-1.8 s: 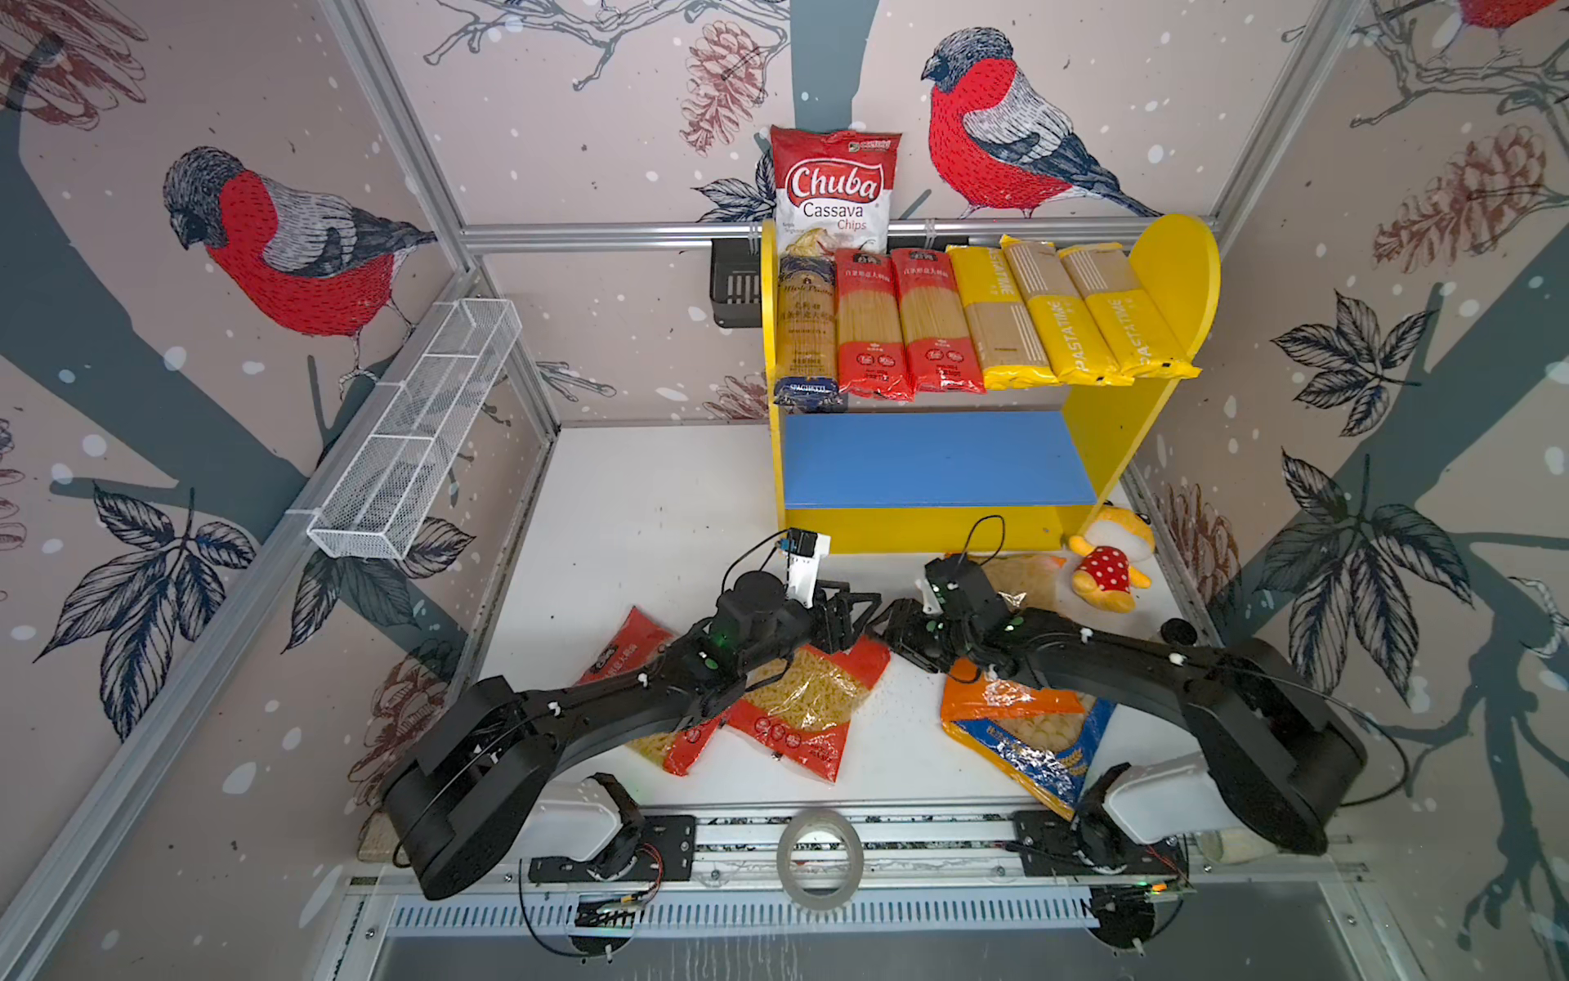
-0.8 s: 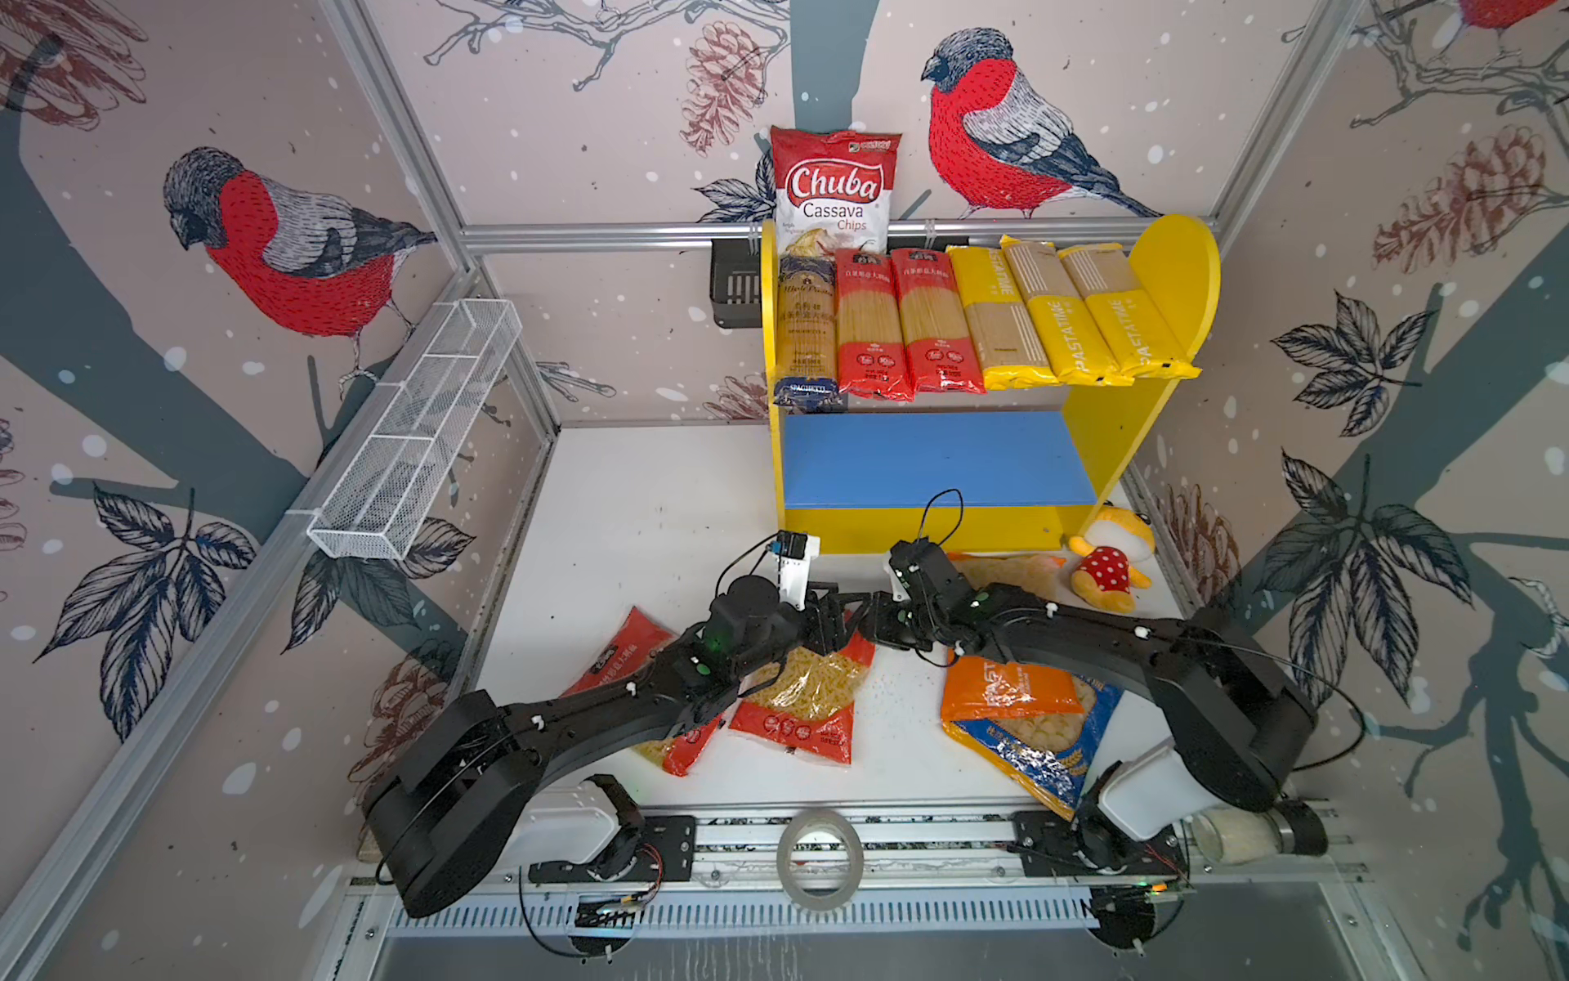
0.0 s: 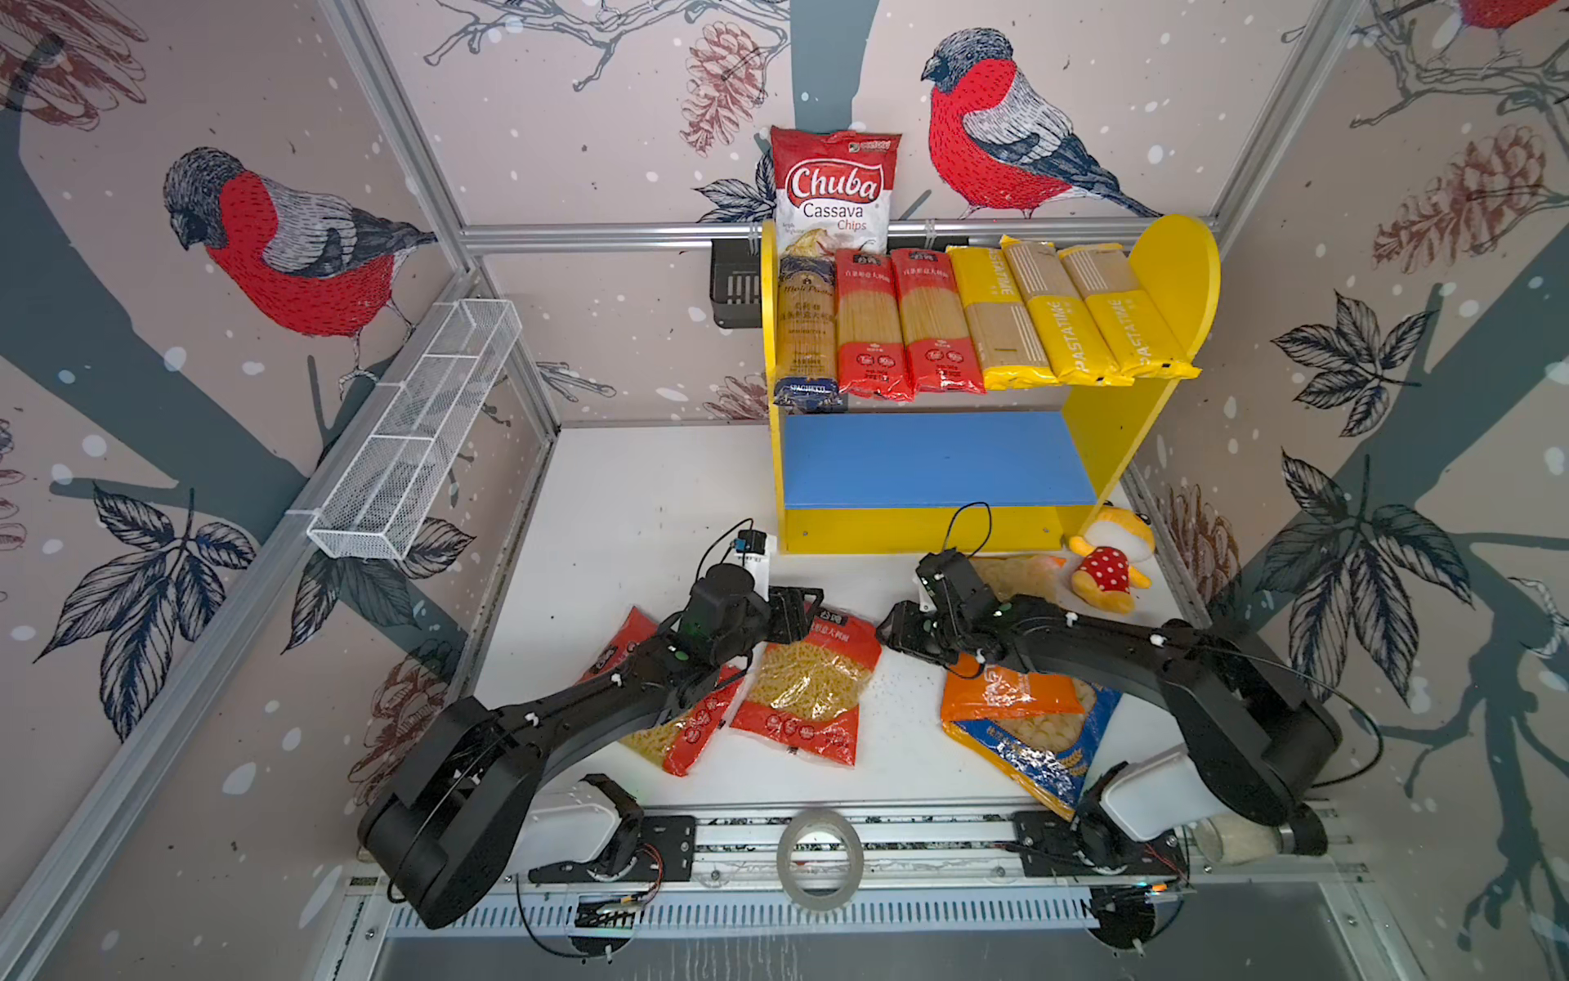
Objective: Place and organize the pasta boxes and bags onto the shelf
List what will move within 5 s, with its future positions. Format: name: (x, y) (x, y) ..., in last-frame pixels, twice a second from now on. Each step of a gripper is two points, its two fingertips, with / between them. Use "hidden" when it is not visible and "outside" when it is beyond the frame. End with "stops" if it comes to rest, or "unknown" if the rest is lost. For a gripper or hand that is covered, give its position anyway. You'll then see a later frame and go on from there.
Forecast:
red pasta bag: (811, 682) (809, 679) (823, 665) (826, 662) (826, 662) (831, 660) (841, 647) (865, 591) (876, 522) (885, 466) (890, 466)
robot's left gripper: (790, 592)/(822, 595) (788, 629)/(819, 628) (794, 624)/(823, 623) (776, 627)/(807, 624) (774, 647)/(803, 644) (791, 644)/(802, 642) (801, 628)/(806, 627) (827, 573)/(829, 573) (852, 472)/(854, 472) (853, 438)/(855, 439) (839, 451)/(851, 452)
robot's right gripper: (877, 634)/(899, 642) (865, 643)/(887, 652) (867, 613)/(870, 614) (873, 618)/(897, 626) (855, 649)/(881, 659) (861, 647)/(866, 649) (872, 632)/(874, 633) (900, 576)/(901, 577) (924, 486)/(925, 487) (915, 450)/(916, 451) (923, 459)/(924, 461)

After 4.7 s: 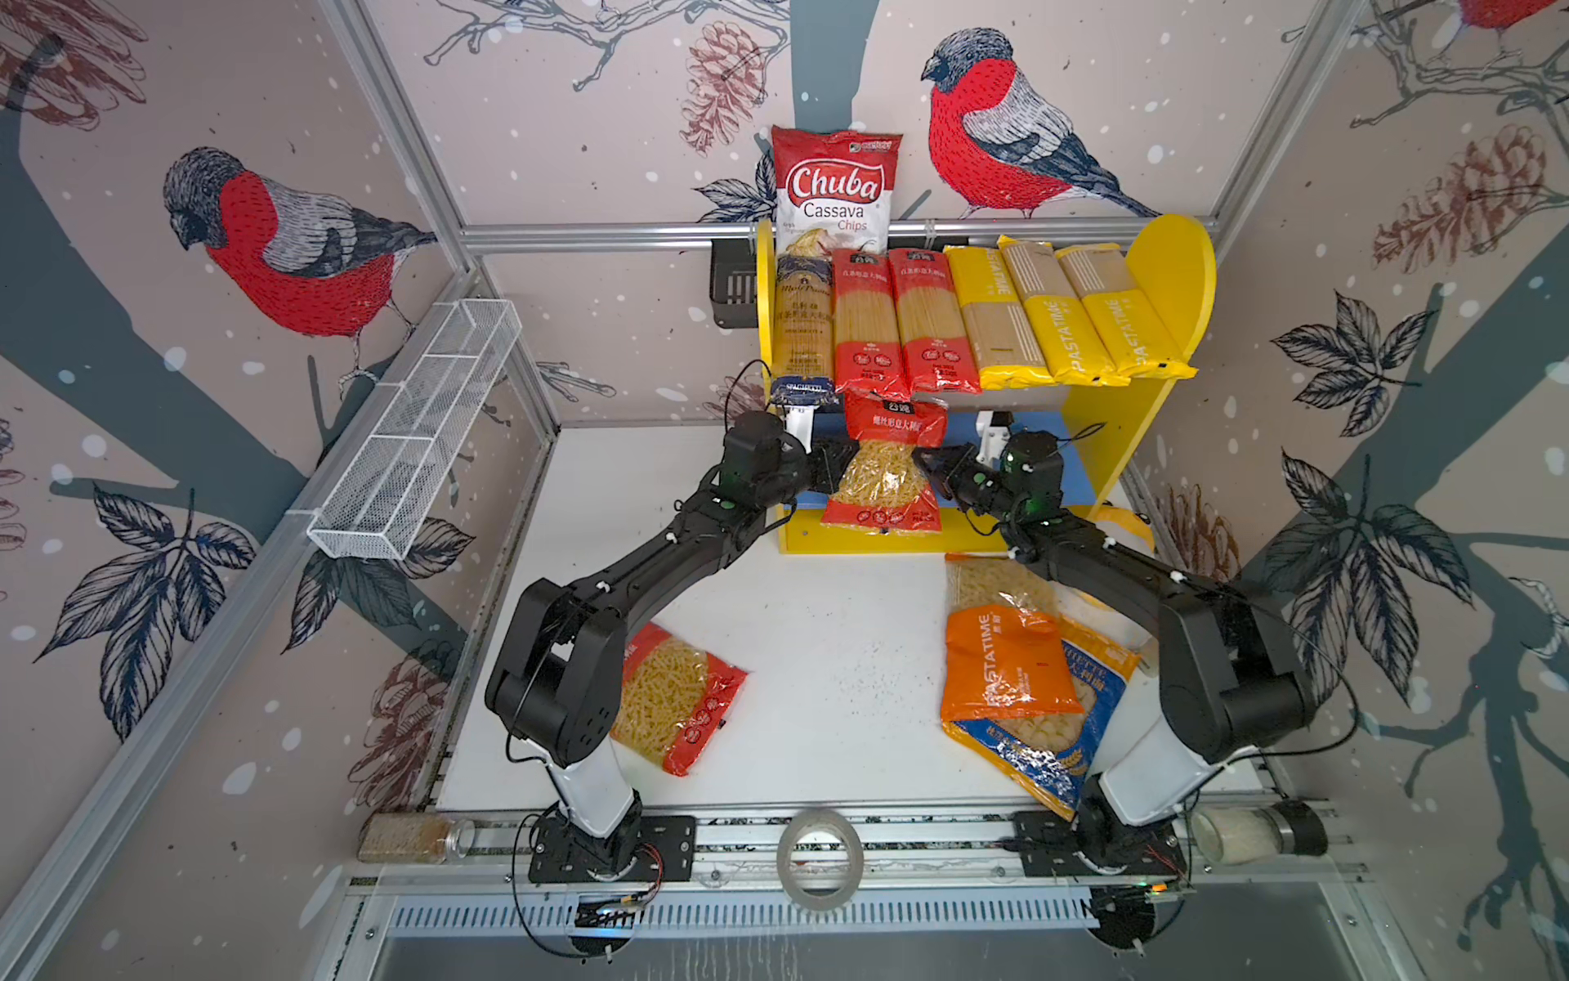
red pasta bag: (885, 466) (892, 466) (863, 461) (861, 459) (858, 454) (853, 452) (845, 453) stops
robot's left gripper: (848, 443)/(855, 443) (837, 457)/(849, 459) (826, 472)/(839, 473) (831, 480)/(844, 482) (824, 492)/(836, 495) (815, 492)/(828, 495) (813, 494)/(826, 497) (808, 497)/(822, 500) (801, 498)/(814, 501) (799, 497)/(813, 501) (774, 511)/(790, 513)
robot's right gripper: (915, 451)/(916, 453) (924, 451)/(925, 453) (887, 443)/(896, 455) (877, 483)/(896, 503) (853, 491)/(861, 499) (880, 493)/(883, 495) (855, 490)/(857, 492) (855, 517)/(869, 534) (850, 485)/(852, 488) (845, 481)/(846, 483) (840, 526)/(854, 540)

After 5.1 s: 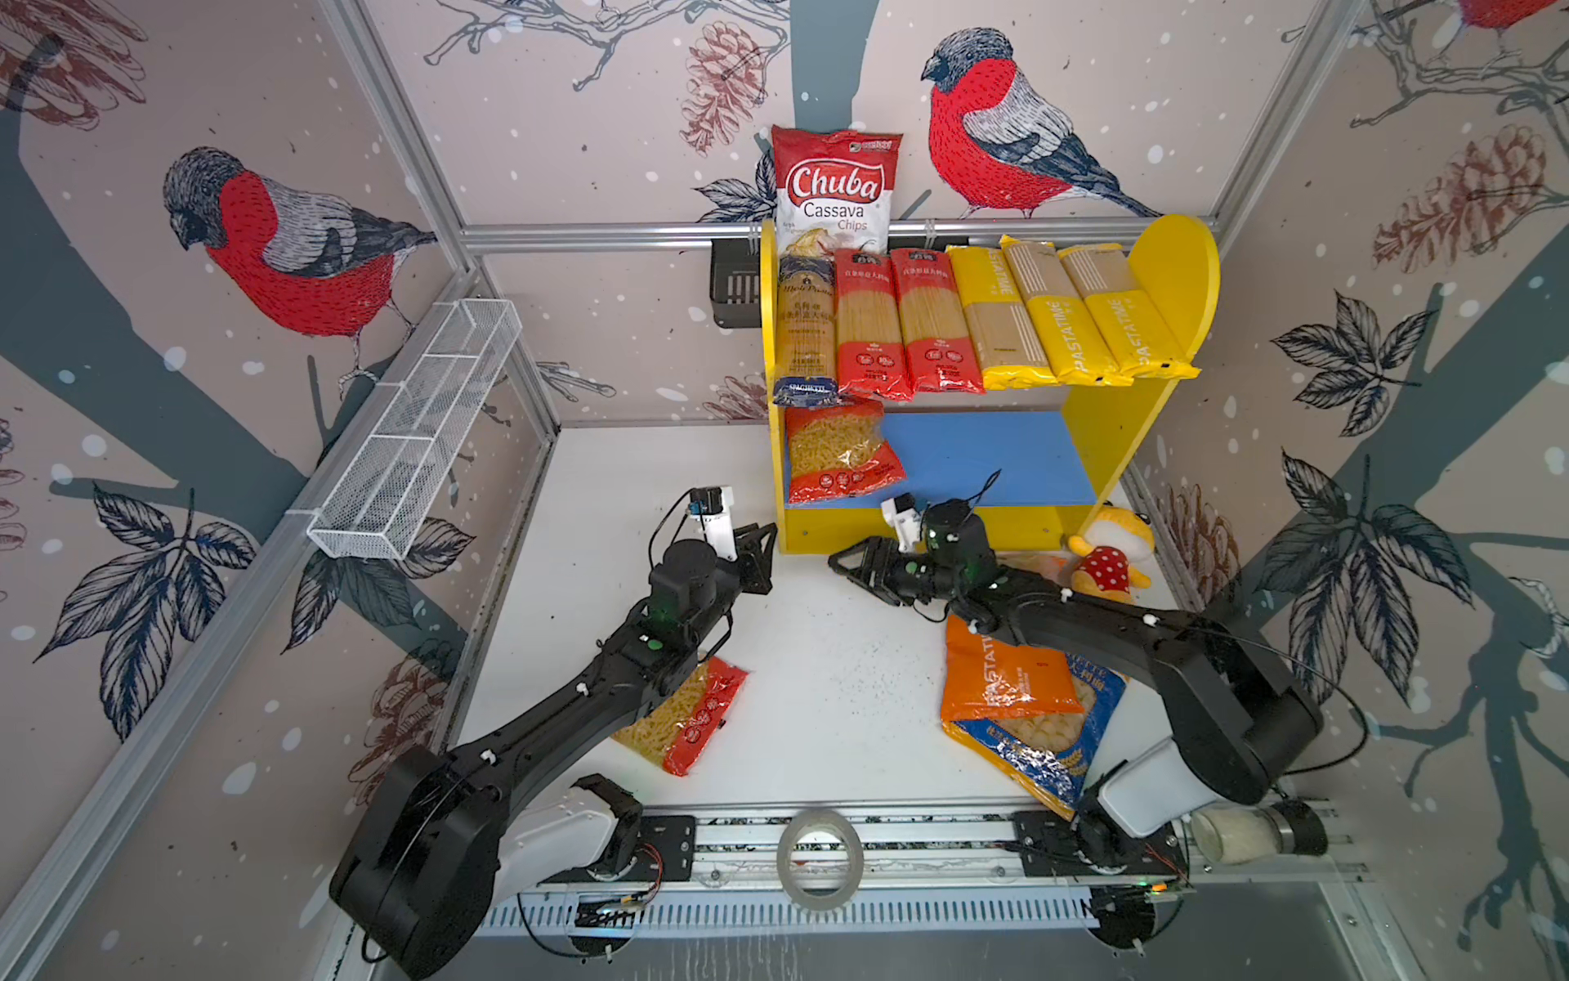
red pasta bag: (662, 694) (661, 694) (660, 694) (714, 676) (770, 650) (782, 643) (819, 635) (837, 639) (818, 647) (802, 652) (797, 665)
robot's left gripper: (758, 527)/(773, 527) (697, 551)/(714, 547) (699, 551)/(716, 547) (711, 544)/(728, 542) (732, 547)/(762, 543) (717, 590)/(749, 579) (790, 624)/(821, 620) (760, 576)/(793, 573) (757, 598)/(790, 594) (745, 644)/(778, 637) (741, 667)/(773, 656)
robot's right gripper: (829, 563)/(846, 575) (739, 673)/(766, 669) (728, 687)/(740, 685) (785, 654)/(785, 654) (848, 640)/(877, 644) (814, 657)/(823, 660) (854, 592)/(876, 598) (878, 647)/(912, 658) (840, 685)/(863, 686) (855, 610)/(886, 612) (824, 681)/(846, 679)

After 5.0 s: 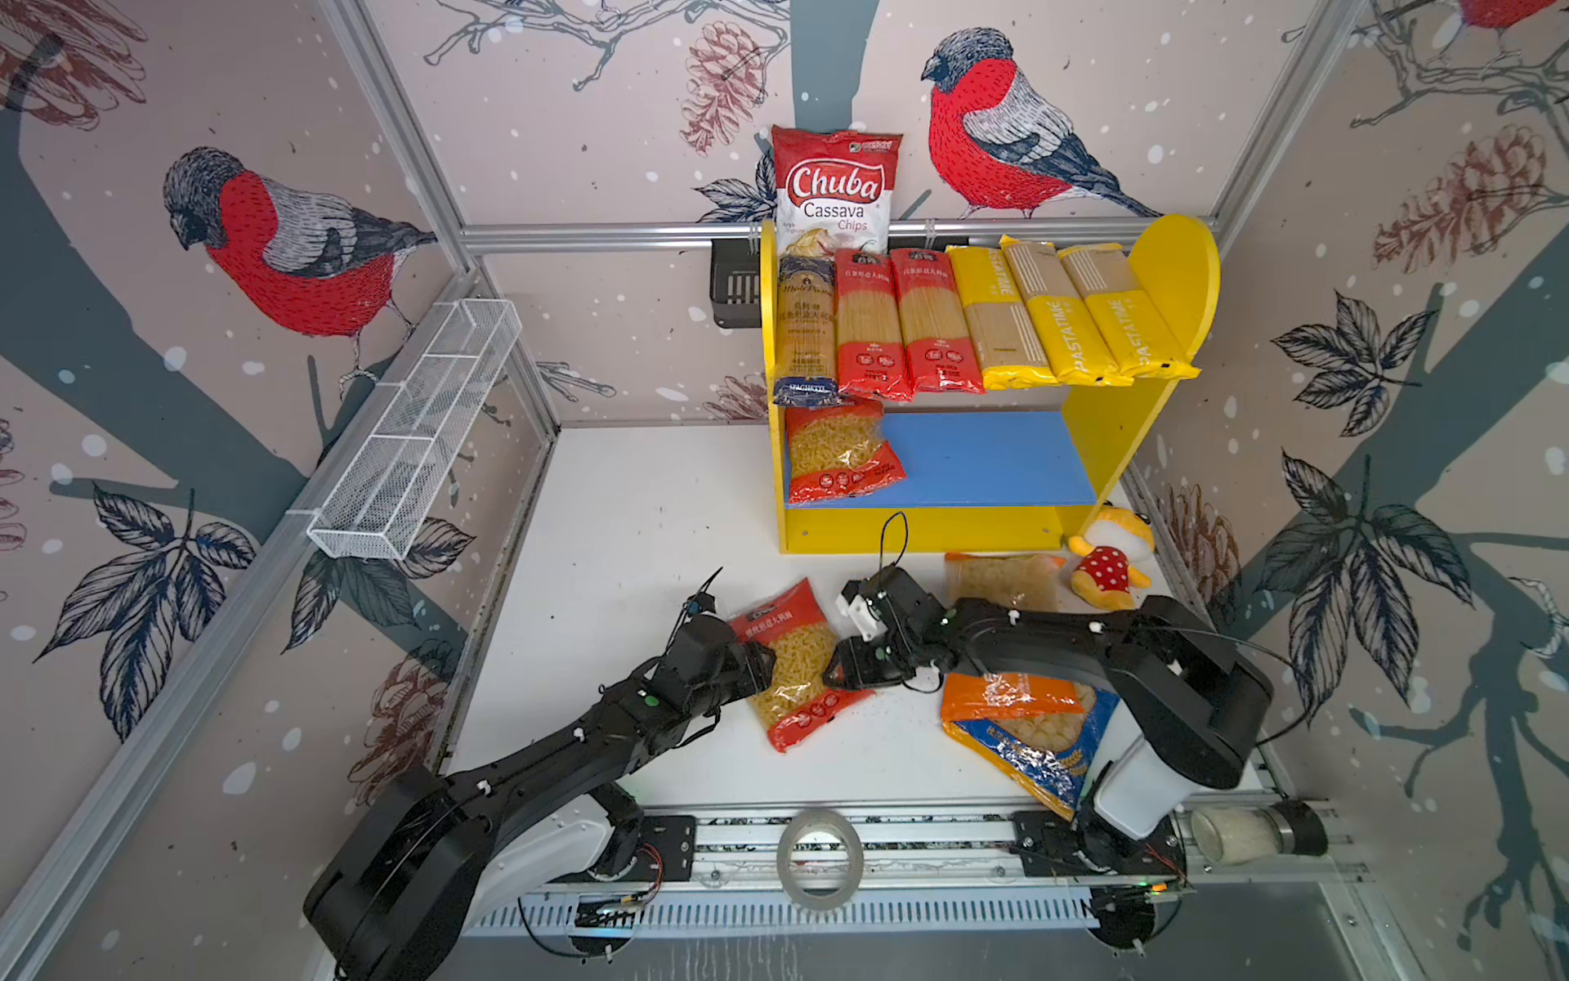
red pasta bag: (797, 665) (796, 668) (794, 672) (801, 665) (822, 644) (892, 556) (939, 511) (971, 484) (953, 474) (939, 464) (940, 464)
robot's left gripper: (741, 668)/(773, 656) (719, 641)/(757, 627) (733, 663)/(767, 650) (759, 651)/(773, 645) (783, 626)/(791, 625) (853, 539)/(859, 539) (898, 481)/(903, 481) (868, 472)/(886, 472) (866, 485)/(885, 486) (864, 488)/(883, 490) (874, 510)/(894, 514)
robot's right gripper: (825, 681)/(846, 678) (843, 672)/(875, 683) (818, 658)/(845, 670) (822, 656)/(826, 657) (845, 633)/(848, 634) (928, 547)/(930, 548) (974, 488)/(976, 489) (995, 459)/(997, 460) (977, 442)/(978, 444) (964, 439)/(971, 451) (964, 462)/(987, 481)

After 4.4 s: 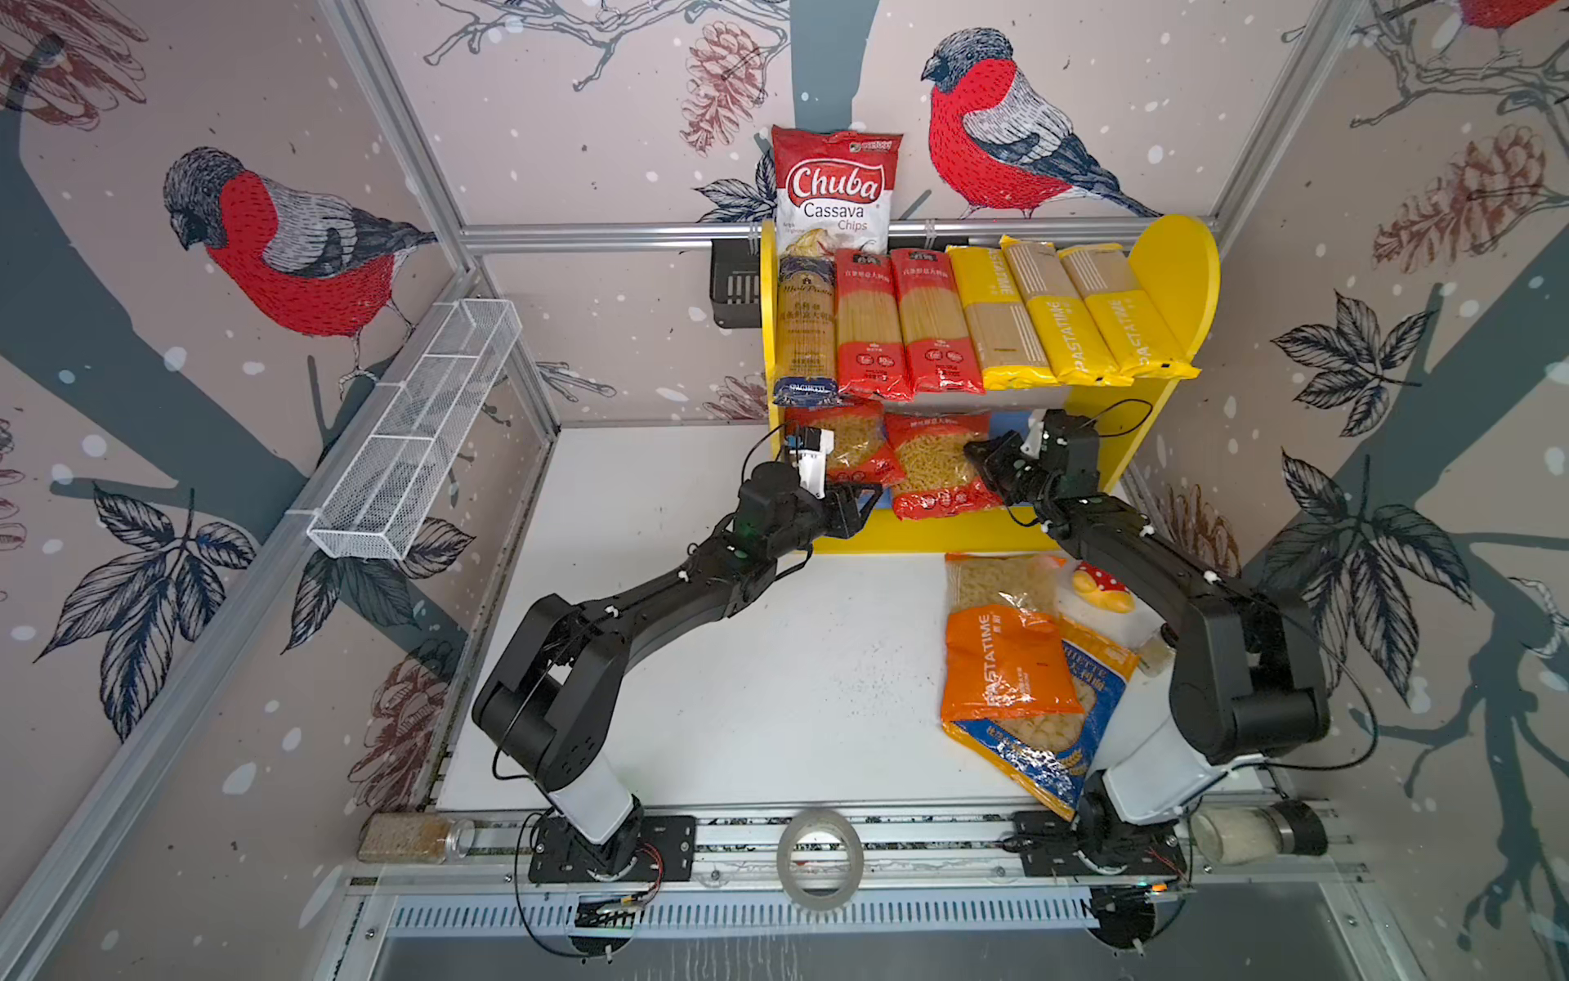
orange pasta bag: (1008, 638) (1008, 638) (1008, 638) (1003, 638) (993, 638) (991, 631) (1011, 619) (1075, 558) (1066, 493) (1041, 474) (1046, 482)
robot's left gripper: (863, 488)/(882, 489) (870, 505)/(890, 508) (911, 558)/(935, 566) (934, 632)/(967, 641) (938, 654)/(968, 658) (944, 658)/(967, 661) (961, 654)/(981, 659) (975, 634)/(996, 646) (972, 599)/(994, 610) (972, 585)/(995, 596) (967, 583)/(992, 593)
robot's right gripper: (966, 445)/(968, 449) (966, 458)/(987, 477) (986, 527)/(1015, 543) (1012, 585)/(1063, 616) (1007, 608)/(1033, 626) (1014, 607)/(1014, 607) (1023, 581)/(1024, 581) (1088, 506)/(1089, 506) (1076, 447)/(1077, 447) (1064, 418)/(1064, 418) (1081, 452)/(1081, 452)

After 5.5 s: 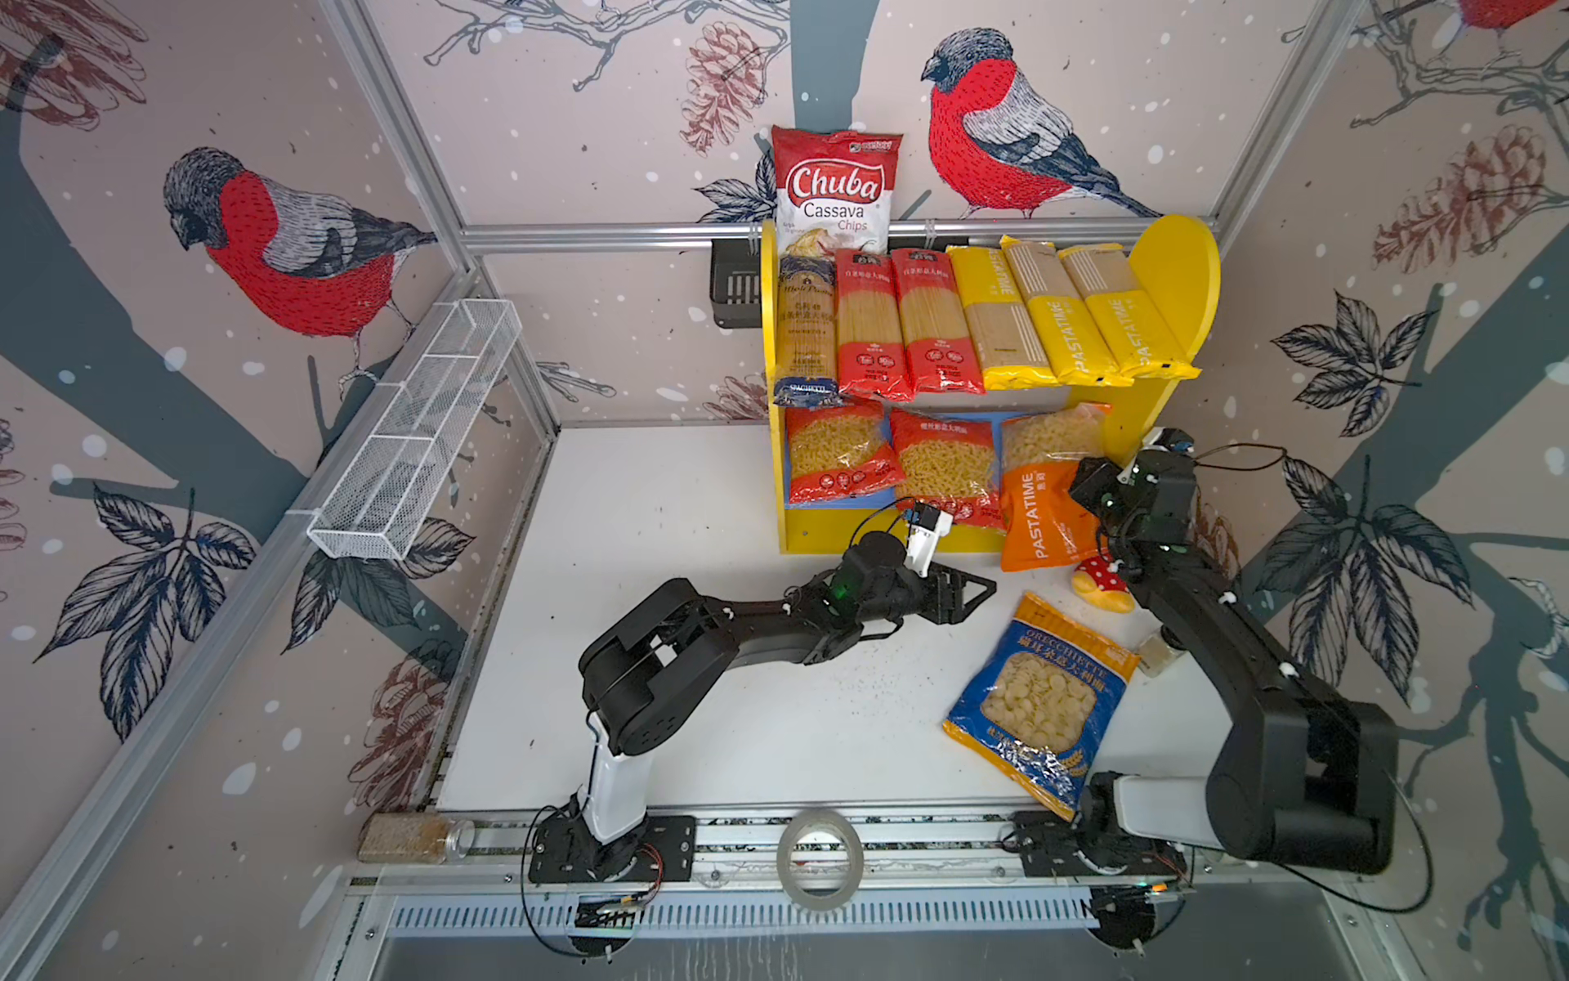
orange pasta bag: (1052, 486) (1053, 486) (1055, 486) (1056, 486) (1056, 484) (1054, 471) (1052, 445) (1042, 447) stops
robot's left gripper: (969, 578)/(995, 588) (970, 572)/(999, 583) (986, 549)/(1017, 561) (985, 548)/(1016, 560) (978, 554)/(1009, 566) (972, 558)/(1003, 571) (968, 560)/(998, 572) (962, 562)/(992, 574) (947, 558)/(978, 571) (939, 543)/(971, 556) (940, 546)/(971, 559)
robot's right gripper: (1084, 462)/(1101, 475) (1081, 463)/(1107, 483) (1081, 468)/(1118, 498) (1090, 501)/(1132, 541) (1052, 528)/(1081, 564) (1057, 500)/(1064, 509) (1072, 438)/(1072, 441) (1056, 451)/(1054, 455) (1052, 479)/(1051, 482) (1053, 478)/(1053, 483) (1049, 464)/(1049, 468)

